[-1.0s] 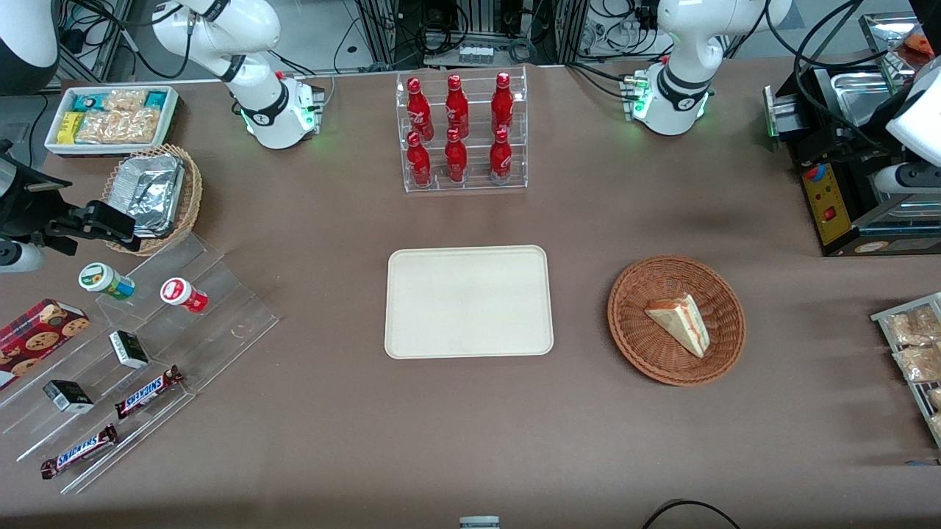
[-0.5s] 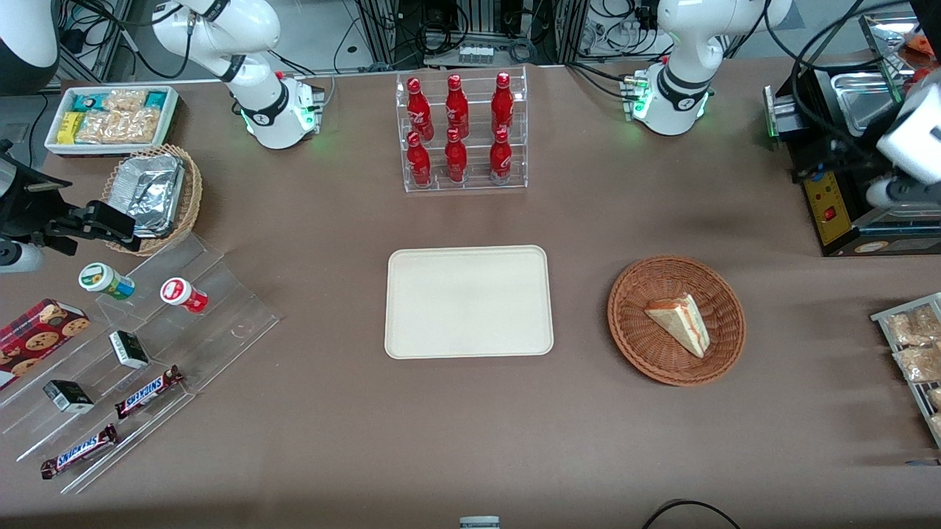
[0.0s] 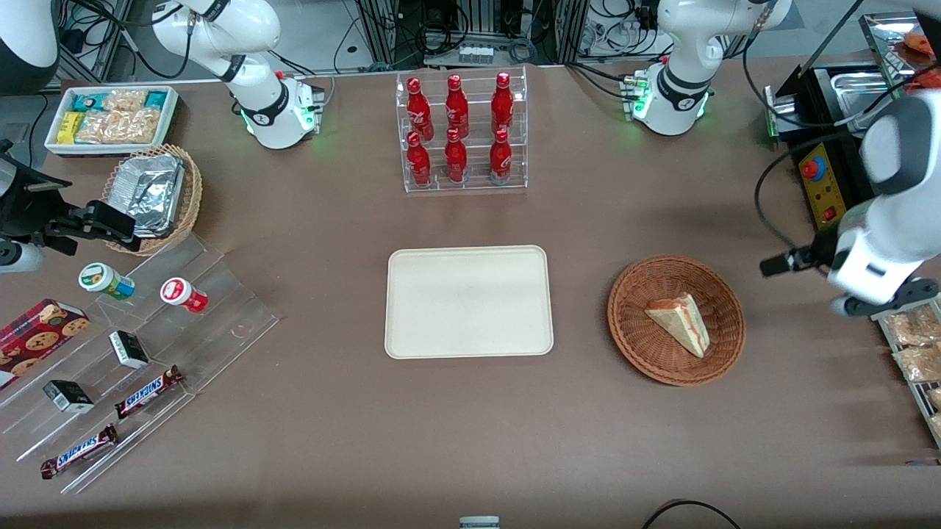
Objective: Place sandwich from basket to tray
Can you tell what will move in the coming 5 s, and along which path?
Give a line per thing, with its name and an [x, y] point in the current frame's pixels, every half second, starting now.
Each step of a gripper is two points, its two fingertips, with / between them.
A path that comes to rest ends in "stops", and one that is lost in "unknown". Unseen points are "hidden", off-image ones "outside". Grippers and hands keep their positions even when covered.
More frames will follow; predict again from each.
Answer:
triangular sandwich: [681, 322] [681, 322] [681, 322] [681, 322] [681, 322] [649, 317] [564, 308] [490, 301] [473, 298] [465, 297] [465, 297]
gripper: [765, 270]/[814, 257] [727, 309]/[761, 283] [690, 317]/[718, 290] [677, 320]/[703, 294] [677, 318]/[692, 303] [671, 300]/[677, 295] [543, 277]/[549, 275] [474, 280]/[480, 279] [460, 279]/[468, 279] [455, 287]/[486, 284] [586, 284]/[637, 264]

